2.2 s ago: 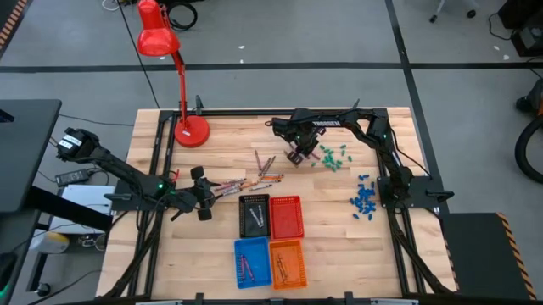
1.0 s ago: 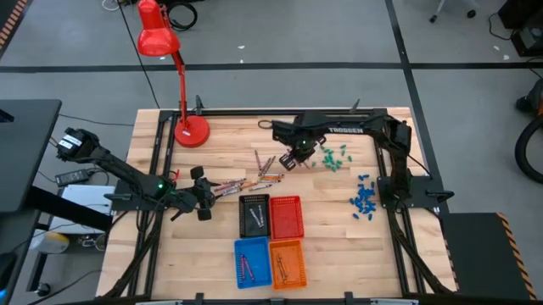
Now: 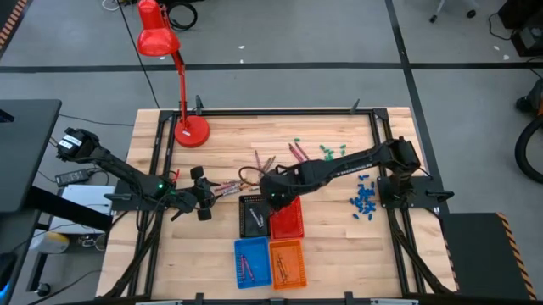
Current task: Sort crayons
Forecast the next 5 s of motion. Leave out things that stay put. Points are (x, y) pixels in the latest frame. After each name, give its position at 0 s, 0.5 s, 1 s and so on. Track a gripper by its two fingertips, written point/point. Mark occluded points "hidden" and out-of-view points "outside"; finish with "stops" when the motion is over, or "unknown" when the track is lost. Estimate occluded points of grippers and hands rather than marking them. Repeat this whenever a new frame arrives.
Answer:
pink crayon: (276, 212) hidden hidden hidden (258, 249) (257, 251) (257, 254) stops
robot's right gripper: (270, 207)/(271, 206) (263, 219)/(264, 218) (258, 232)/(260, 231) (259, 245)/(260, 244) (259, 248)/(260, 247) (248, 257)/(249, 255) (252, 256)/(253, 254) (258, 259)/(259, 258) (258, 261)/(261, 257) (258, 235)/(261, 231) (267, 224)/(270, 220)

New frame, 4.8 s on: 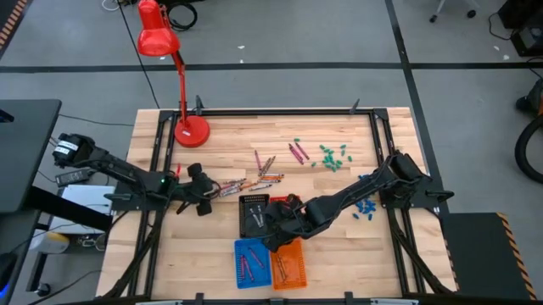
pink crayon: (222, 186) (222, 186) (222, 186) (224, 184) (229, 177) (233, 171) (231, 165) (231, 170) (230, 175) (233, 180) (235, 185)
robot's left gripper: (217, 183)/(219, 192) (217, 185)/(219, 192) (218, 188)/(219, 189) (220, 188)/(220, 189) (225, 182)/(226, 183) (234, 172)/(235, 174) (230, 163)/(231, 164) (230, 169)/(230, 171) (229, 172)/(229, 174) (230, 171)/(230, 175) (235, 175)/(235, 185)
robot's right gripper: (267, 225)/(270, 220) (267, 224)/(269, 220) (267, 225)/(269, 220) (266, 224)/(268, 219) (263, 214)/(266, 209) (251, 187)/(255, 181) (236, 178)/(244, 168) (228, 176)/(237, 165) (228, 171)/(233, 164) (228, 169)/(229, 168) (233, 178)/(234, 176)

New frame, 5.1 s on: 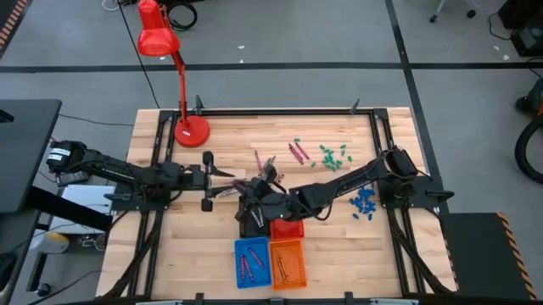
pink crayon: (236, 186) (241, 214) (247, 241) (251, 264) stops
robot's left gripper: (235, 177)/(235, 186) (232, 185)/(232, 193) (232, 184)/(232, 192) (233, 182)/(234, 191) (234, 182)/(234, 191) (232, 184)/(232, 192) (227, 178)/(228, 186) (225, 173)/(226, 181) (226, 175)/(228, 182) (226, 178)/(228, 185) (227, 181)/(227, 183)
robot's right gripper: (233, 184)/(234, 182) (239, 227)/(240, 225) (248, 249)/(249, 248) (255, 259)/(257, 258) (258, 267)/(260, 264) (253, 249)/(256, 245) (252, 217)/(255, 212) (240, 217)/(242, 211) (240, 216)/(242, 211) (242, 216)/(244, 210) (245, 213)/(248, 208)

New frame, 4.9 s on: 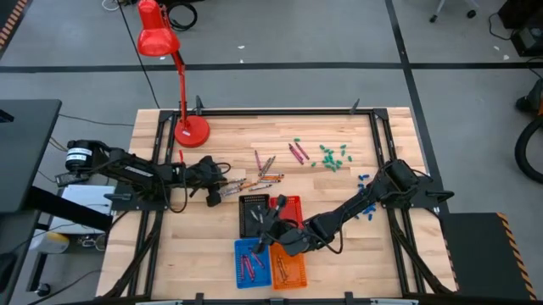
gray crayon: (234, 181) (235, 179) (237, 176) (240, 173) (240, 179) (238, 185) (238, 189) (241, 195) (244, 201) hidden (255, 217)
robot's left gripper: (226, 180)/(227, 184) (227, 181)/(227, 182) (228, 178)/(229, 180) (234, 174)/(234, 175) (234, 179)/(234, 181) (233, 188)/(233, 190) (233, 189)/(232, 191) (233, 185)/(233, 194) (229, 189)/(229, 198) stops
robot's right gripper: (246, 213)/(249, 207) (245, 213)/(248, 208) (246, 212)/(249, 206) (244, 196)/(248, 191) (241, 191)/(248, 182) (235, 188)/(242, 179) (234, 189)/(236, 187) (235, 188)/(236, 186) (239, 207)/(240, 205) (257, 214)/(258, 213) (259, 219)/(260, 217)

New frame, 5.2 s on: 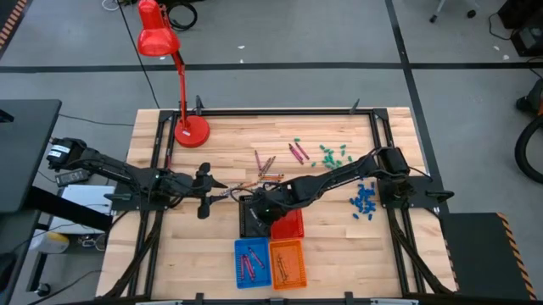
gray crayon: (230, 190) (230, 190) (230, 190) (230, 190) (230, 190) (230, 190) (230, 190) (230, 188) (231, 183) (235, 178) (240, 171)
robot's left gripper: (228, 188)/(228, 197) (228, 188)/(228, 197) (224, 193)/(224, 201) (222, 191)/(223, 199) (227, 184)/(228, 192) (229, 183)/(230, 191) (226, 182)/(227, 190) (225, 187)/(225, 189) (226, 184)/(226, 185) (231, 180)/(231, 181) (236, 173)/(236, 175)
robot's right gripper: (258, 221)/(259, 219) (262, 222)/(263, 219) (259, 211)/(262, 207) (250, 198)/(253, 193) (246, 205)/(249, 199) (246, 206)/(248, 201) (246, 206)/(248, 201) (246, 206)/(248, 201) (246, 208)/(248, 202) (247, 206)/(249, 200) (249, 197)/(252, 192)

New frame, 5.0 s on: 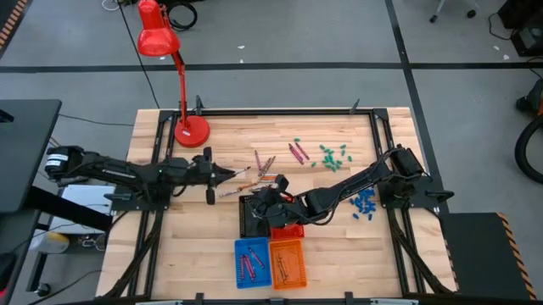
gray crayon: (240, 171) (238, 183) (236, 187) (235, 191) (234, 195) (240, 199) (247, 204) (252, 211) (255, 216) stops
robot's left gripper: (236, 173)/(236, 175) (235, 183)/(235, 185) (233, 189)/(233, 191) (231, 192)/(230, 194) (231, 193)/(230, 195) (233, 189)/(232, 200) (233, 194)/(232, 204) (232, 195)/(231, 205) (232, 195)/(230, 205) (227, 196)/(227, 205) (227, 190)/(227, 199)
robot's right gripper: (249, 197)/(252, 192) (242, 191)/(248, 182) (234, 193)/(239, 183) (232, 195)/(234, 189) (231, 193)/(231, 191) (236, 196)/(237, 193) (244, 205)/(245, 202) (251, 214)/(252, 212) (261, 222)/(262, 220) (257, 212)/(260, 207) (250, 205)/(253, 199)

